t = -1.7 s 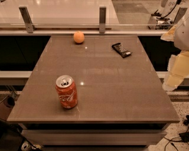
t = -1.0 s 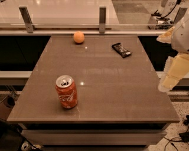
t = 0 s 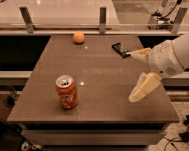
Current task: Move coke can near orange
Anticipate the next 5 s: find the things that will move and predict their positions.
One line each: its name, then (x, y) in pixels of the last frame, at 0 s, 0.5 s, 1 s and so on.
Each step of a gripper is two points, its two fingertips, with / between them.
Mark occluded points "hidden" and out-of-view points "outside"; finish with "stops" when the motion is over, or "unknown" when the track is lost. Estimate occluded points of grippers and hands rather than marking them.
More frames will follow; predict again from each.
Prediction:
robot gripper: (131, 99)/(130, 53) (115, 104)/(117, 60) (105, 108)/(109, 63) (98, 111)/(104, 63) (91, 114)/(99, 63) (82, 110)/(93, 60) (75, 106)/(89, 59) (70, 109)/(84, 62) (66, 112)/(82, 67) (61, 111)/(78, 72) (60, 100)/(69, 80)

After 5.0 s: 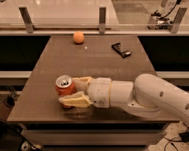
red Coke can: (66, 92) (66, 91) (68, 88) (71, 83) (74, 78) (87, 61) (98, 45) (104, 35) (102, 32) (100, 26) (100, 22)
robot gripper: (60, 100)/(69, 80) (59, 98)/(68, 81) (61, 94)/(70, 78) (65, 89)/(73, 73) (68, 84)/(76, 69) (81, 65)/(89, 53) (92, 48)/(100, 38) (98, 37)/(106, 28) (95, 35)/(104, 26) (94, 28)/(103, 20) (94, 23)/(102, 16)

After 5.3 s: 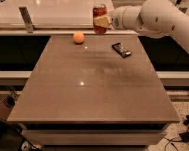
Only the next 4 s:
red Coke can: (100, 19) (98, 20) (95, 24) (92, 28) (91, 32) (90, 35) stops
robot gripper: (94, 21)/(102, 14) (92, 22)/(100, 17) (90, 26)/(97, 21) (87, 30)/(94, 25) (85, 33)/(92, 29) (85, 36)/(92, 31) stops

